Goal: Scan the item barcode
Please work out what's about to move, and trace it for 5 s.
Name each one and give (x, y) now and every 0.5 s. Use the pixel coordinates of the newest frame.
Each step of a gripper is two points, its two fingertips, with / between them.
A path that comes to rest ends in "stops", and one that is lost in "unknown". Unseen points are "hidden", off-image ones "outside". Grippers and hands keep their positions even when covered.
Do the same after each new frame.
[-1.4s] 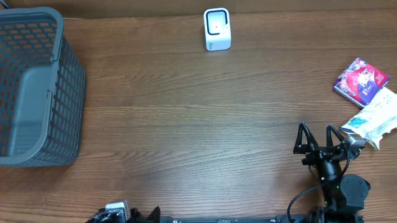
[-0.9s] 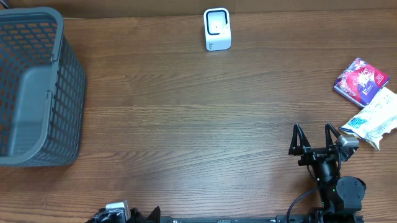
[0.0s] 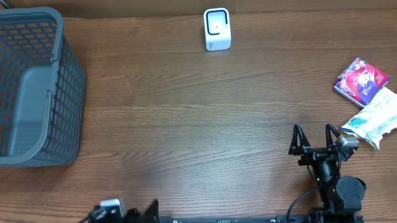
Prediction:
robot's left gripper: (120, 207)/(154, 202) (122, 134)/(158, 143) (138, 129)/(170, 141) (127, 129)/(160, 137) (123, 129)/(157, 136) stops

